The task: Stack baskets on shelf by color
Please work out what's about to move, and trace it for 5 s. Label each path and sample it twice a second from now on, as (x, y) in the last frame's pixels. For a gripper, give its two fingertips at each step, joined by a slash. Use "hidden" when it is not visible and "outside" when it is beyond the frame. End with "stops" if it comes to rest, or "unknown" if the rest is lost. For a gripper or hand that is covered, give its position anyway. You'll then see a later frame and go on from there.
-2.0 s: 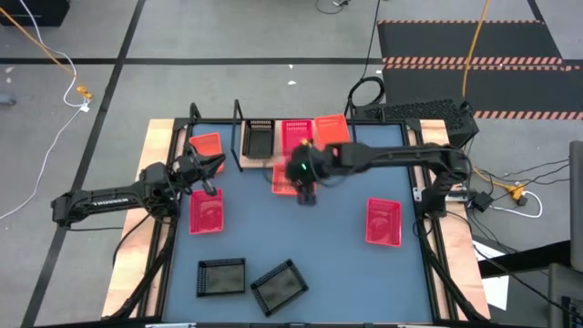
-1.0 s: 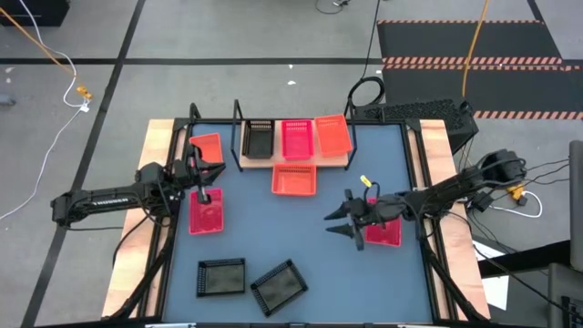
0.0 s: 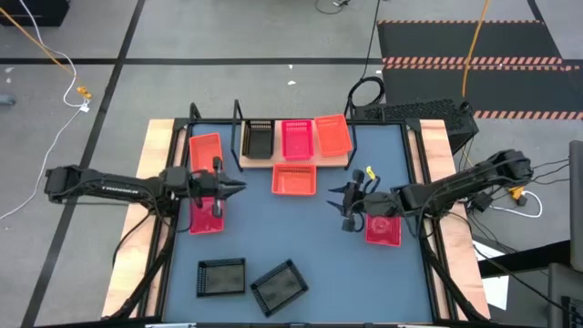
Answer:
orange plastic basket: (294, 179) (294, 179) (294, 179) (293, 179) (304, 155) (315, 131) (326, 107) (330, 119) (333, 130) (330, 132) (330, 134)
robot's left gripper: (246, 185)/(246, 188) (257, 182)/(259, 192) (259, 179)/(260, 190) (258, 183)/(259, 194) (257, 189)/(258, 200) (255, 186)/(257, 197) stops
robot's right gripper: (326, 199)/(328, 190) (338, 200)/(338, 192) (324, 183)/(320, 179) (314, 186)/(309, 183) (306, 202)/(306, 202) (316, 142)/(316, 141) (326, 132)/(326, 132) (336, 144)/(336, 144) (333, 153)/(333, 153) (329, 151)/(329, 150) (322, 149)/(323, 143)

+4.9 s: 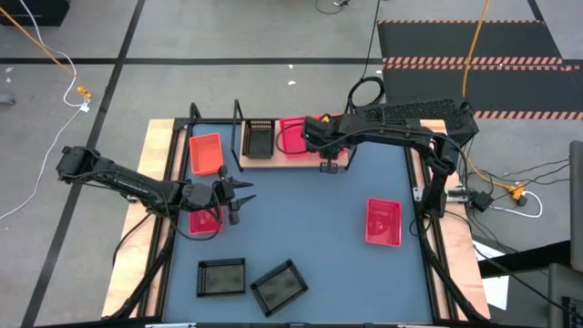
pink plastic basket: (383, 222) (383, 222) (383, 222) (383, 222) (385, 221) (387, 219) (347, 218) (296, 175) (291, 122) (296, 126) (294, 134)
robot's left gripper: (254, 185)/(256, 195) (254, 185)/(256, 196) (253, 186)/(256, 196) (253, 185)/(255, 196) (257, 172)/(260, 183) stops
robot's right gripper: (325, 150)/(325, 145) (324, 151)/(326, 144) (322, 162)/(324, 154) (361, 218)/(363, 210) (377, 246)/(379, 240) (382, 243)/(382, 240) (344, 247)/(344, 247) (301, 190)/(301, 190) (295, 143)/(295, 143) (298, 145)/(298, 144) (298, 148)/(298, 143)

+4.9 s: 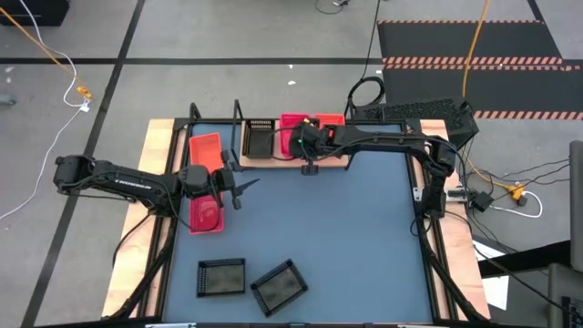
black plastic basket: (279, 287) (279, 287) (279, 287) (279, 287) (279, 287) (282, 282) (274, 263) (280, 233) (287, 202) stops
robot's left gripper: (257, 168)/(260, 179) (257, 168)/(260, 179) (257, 169)/(259, 180) (257, 171)/(259, 181) (255, 178)/(258, 188) (250, 211)/(252, 221) (249, 211)/(251, 221) (251, 206)/(254, 216) (278, 204)/(279, 215) (291, 214)/(291, 225) (286, 223)/(285, 231)
robot's right gripper: (299, 148)/(299, 144) (291, 148)/(292, 140) (290, 189)/(289, 180) (299, 216)/(293, 209) (294, 234)/(287, 232) (298, 263)/(292, 264) (293, 254)/(291, 254) (301, 226)/(301, 226) (300, 216)/(300, 216) (297, 225)/(297, 220) (295, 224)/(295, 213)

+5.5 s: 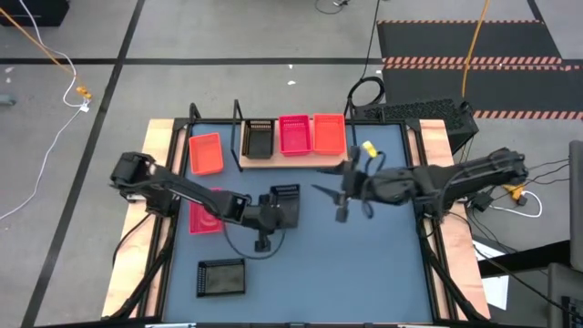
black plastic basket: (284, 206) (268, 163) (261, 132) stops
robot's left gripper: (281, 228)/(281, 228) (262, 183)/(262, 183) (259, 151)/(259, 151) (257, 150)/(257, 150) (256, 147)/(256, 154) (250, 140)/(251, 149) (240, 164)/(243, 173) (228, 189)/(230, 198) (216, 211)/(217, 220) (212, 227)/(213, 236) (214, 231)/(214, 240)
robot's right gripper: (312, 183)/(315, 170) (323, 176)/(327, 164) (326, 178)/(329, 165) (325, 179)/(329, 166) (325, 179)/(329, 166) (325, 179)/(329, 166) (319, 192)/(320, 179) (291, 193)/(291, 181) (264, 205)/(264, 193) stops

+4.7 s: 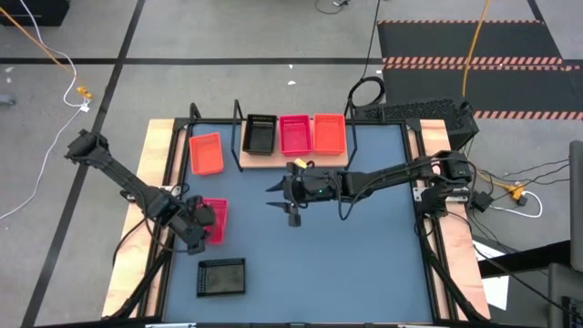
pink plastic basket: (210, 220) (210, 220) (210, 220) (207, 220) (204, 220) (233, 185) (270, 141) (286, 130) (293, 129) stops
robot's left gripper: (212, 226)/(212, 235) (214, 234)/(214, 243) (214, 238)/(214, 247) (217, 236)/(215, 252) (210, 241)/(210, 243) (223, 229)/(223, 230) (274, 164)/(274, 164) (300, 140)/(300, 140) (297, 138)/(298, 141) (297, 138)/(298, 146) (273, 137)/(276, 149)
robot's right gripper: (266, 203)/(266, 192) (266, 202)/(266, 191) (266, 203)/(266, 191) (266, 203)/(266, 192) (266, 203)/(266, 191) (293, 191)/(295, 179) (325, 184)/(329, 172) (332, 179)/(337, 168) stops

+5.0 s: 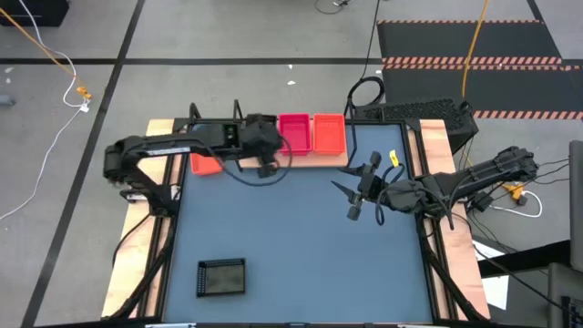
black plastic basket: (221, 277) (221, 277) (221, 277) (222, 276) (222, 275) (230, 273) (270, 269) (308, 274) (302, 257) (299, 256) (293, 224)
robot's left gripper: (273, 137)/(276, 149) (234, 165)/(239, 176) (224, 182)/(230, 193) (222, 187)/(227, 197) (221, 189)/(227, 199) (221, 189)/(227, 199) (236, 208)/(236, 221) (269, 236)/(265, 248) (279, 244)/(273, 256) (273, 253)/(272, 254) (272, 253)/(271, 254)
robot's right gripper: (332, 179)/(337, 168) (313, 198)/(314, 186) (269, 240)/(264, 230) (251, 257)/(244, 250) (249, 272)/(242, 268) (249, 272)/(248, 272) (299, 266)/(299, 266) (327, 265)/(327, 265) (325, 253)/(325, 253) (324, 251)/(324, 251) (324, 251)/(316, 247)

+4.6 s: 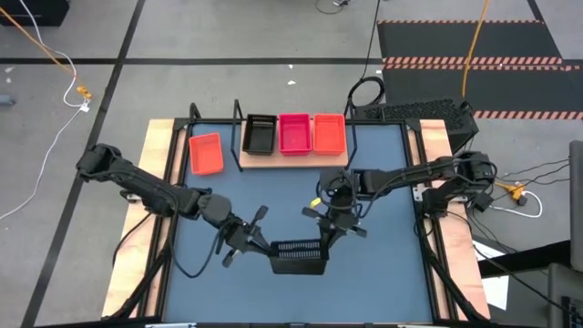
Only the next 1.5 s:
black plastic basket: (299, 257) (291, 215) (284, 174) (276, 132)
robot's left gripper: (272, 254)/(272, 255) (271, 248)/(271, 249) (264, 179)/(264, 180) (267, 150)/(267, 150)
robot's right gripper: (323, 251)/(322, 251) (324, 248)/(314, 244) (310, 202)/(306, 191) (336, 159)/(340, 148)

